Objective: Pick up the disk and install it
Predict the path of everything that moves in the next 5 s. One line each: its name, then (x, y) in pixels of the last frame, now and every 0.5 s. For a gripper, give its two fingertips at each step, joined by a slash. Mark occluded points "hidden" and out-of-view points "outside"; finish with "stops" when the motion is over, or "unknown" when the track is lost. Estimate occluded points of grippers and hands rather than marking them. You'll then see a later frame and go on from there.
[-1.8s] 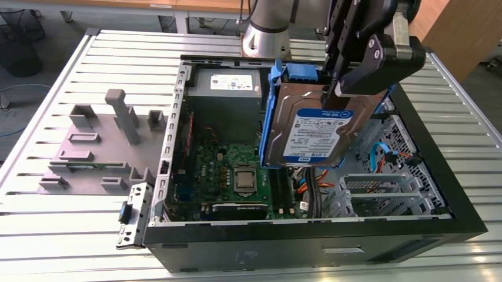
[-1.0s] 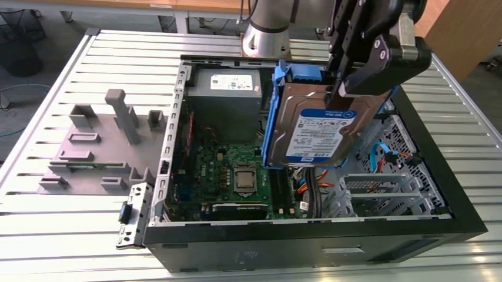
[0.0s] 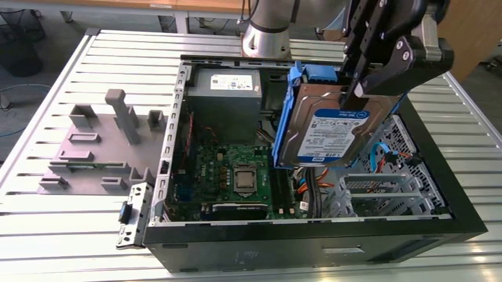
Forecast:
hard disk in blue caddy: (332, 121) (337, 121) (341, 122) (343, 125) (344, 127) (345, 128) (346, 128) (352, 128) (359, 128) (361, 129) (362, 130)
gripper: (332, 93)/(337, 112) (339, 93)/(345, 111) (343, 93)/(349, 111) (346, 97)/(352, 116) (347, 99)/(353, 118) (347, 101)/(354, 120) (349, 101)/(355, 120) (354, 100)/(361, 120) (364, 100)/(371, 119) (367, 100)/(374, 119) (368, 101)/(376, 121)

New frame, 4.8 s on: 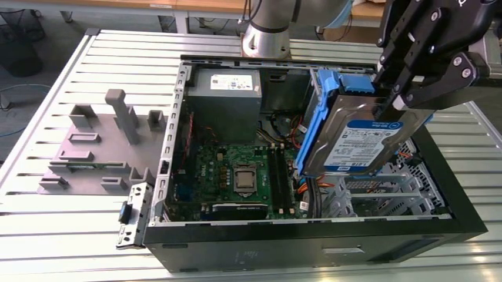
hard disk in blue caddy: (362, 129) (364, 130) (367, 131) (373, 131) (380, 131) (383, 132) (386, 132) (388, 133) (390, 133) (392, 134) (396, 135)
gripper: (367, 101)/(375, 120) (368, 102)/(376, 121) (372, 102)/(380, 121) (379, 102)/(388, 121) (391, 102)/(400, 121) (392, 102)/(401, 121) (396, 102)/(406, 121) (400, 102)/(409, 121) (401, 103)/(411, 122) (404, 103)/(414, 123) (409, 104)/(419, 123)

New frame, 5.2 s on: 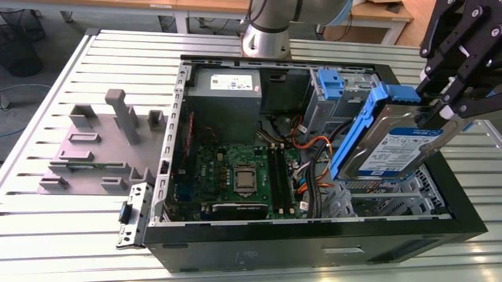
hard disk in blue caddy: (398, 136) (400, 137) (402, 137) (404, 138) (406, 138) (408, 139) (410, 141) (413, 142) (414, 144) stops
gripper: (411, 105)/(421, 124) (414, 106)/(425, 125) (417, 107)/(427, 126) (419, 108)/(430, 127) (422, 108)/(433, 127) (424, 109)/(434, 128) (427, 110)/(437, 129) (430, 111)/(441, 130) (432, 113)/(443, 132) (434, 115)/(445, 135) (435, 117)/(446, 136)

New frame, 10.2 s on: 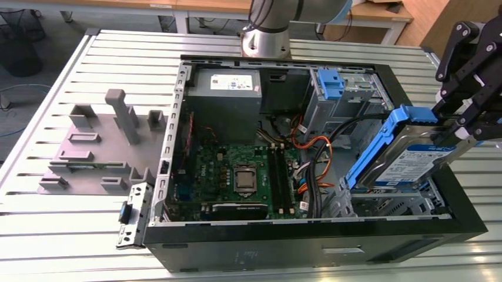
hard disk in blue caddy: (412, 150) (411, 151) (410, 151) (409, 153) (407, 154) (406, 156) (404, 157) (402, 159) (400, 161) (398, 163) (395, 166)
gripper: (432, 121)/(443, 139) (432, 122)/(442, 140) (430, 124)/(441, 142) (429, 125)/(440, 143) (428, 126)/(438, 144) (427, 128)/(437, 146) (426, 129)/(436, 148) (425, 131)/(434, 149) (423, 134)/(432, 152) (420, 138)/(430, 156) (418, 142)/(427, 160)

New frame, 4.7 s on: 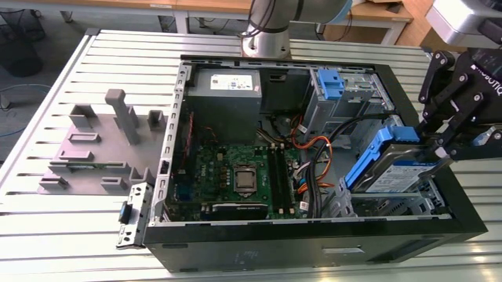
hard disk in blue caddy: (397, 164) (394, 167) (392, 170) (389, 174) (386, 177) (384, 179) (382, 182) (380, 185) (378, 187) (378, 188) (373, 194)
gripper: (419, 140)/(428, 158) (416, 144)/(425, 162) (414, 148)/(422, 165) (411, 152)/(420, 169) (409, 155)/(417, 173) (406, 159)/(414, 176) (404, 163)/(412, 180) (401, 166)/(409, 183) (399, 170)/(406, 186) stops

